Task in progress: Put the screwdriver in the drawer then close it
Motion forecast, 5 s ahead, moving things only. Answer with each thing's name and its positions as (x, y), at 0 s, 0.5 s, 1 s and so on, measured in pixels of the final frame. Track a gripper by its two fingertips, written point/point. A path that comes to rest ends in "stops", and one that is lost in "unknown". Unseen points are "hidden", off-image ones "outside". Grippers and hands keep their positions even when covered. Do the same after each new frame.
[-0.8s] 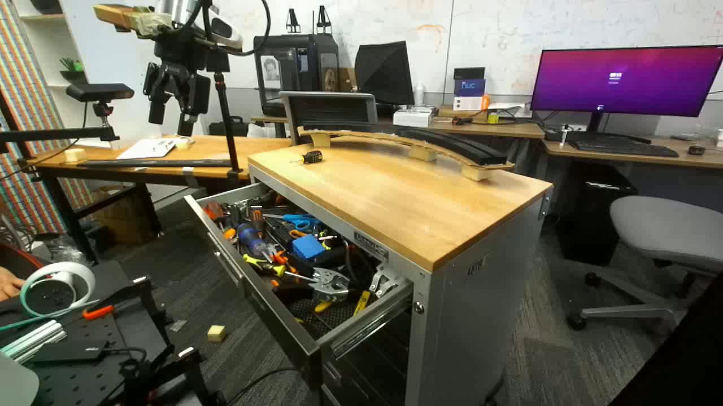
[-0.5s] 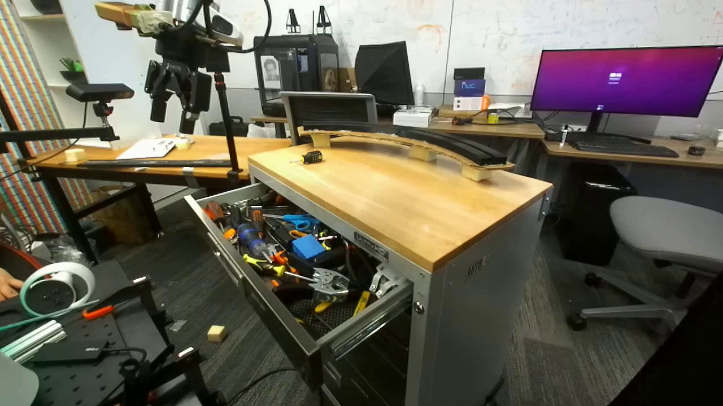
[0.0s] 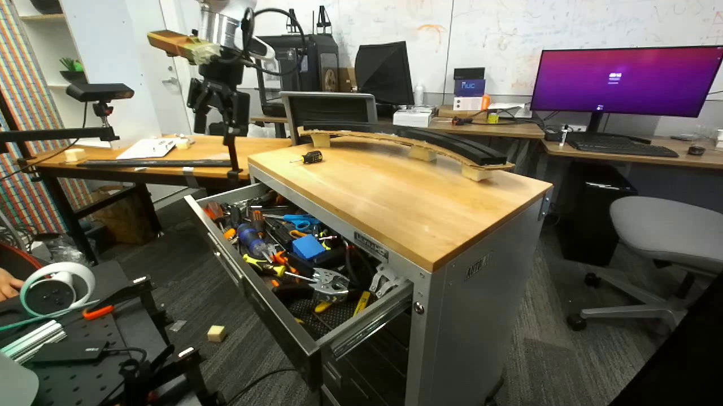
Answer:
black and yellow screwdriver: (310, 158) (310, 158) (310, 158) (310, 158) (310, 158) (293, 161) (255, 181) (243, 205) (245, 212) (245, 212) (251, 210)
gripper: (229, 146)/(201, 135) (279, 157)/(252, 149) (307, 149)/(284, 144) (324, 151)/(303, 148) (323, 157)/(309, 155) (312, 162)/(303, 160) (259, 170)/(247, 169) (260, 175)/(235, 173) (235, 202)/(216, 190) (179, 224)/(179, 205) (196, 246)/(195, 239)

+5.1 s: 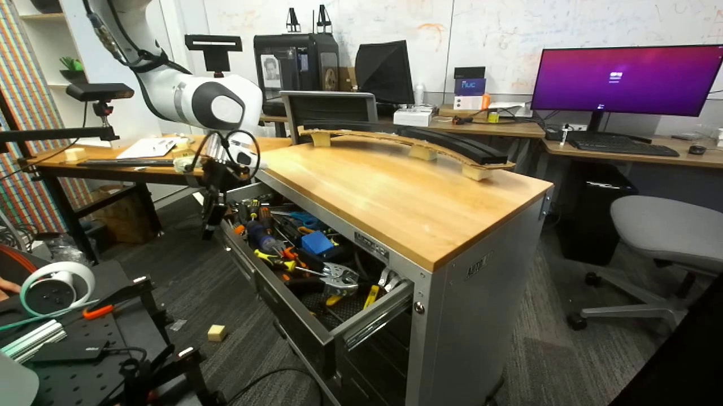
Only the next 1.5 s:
black metal tool drawer: (313, 261) (351, 242) (372, 230) (372, 230)
gripper: (207, 241)/(206, 238) (256, 220)/(255, 220) (282, 210)/(281, 210) (274, 187)/(263, 189)

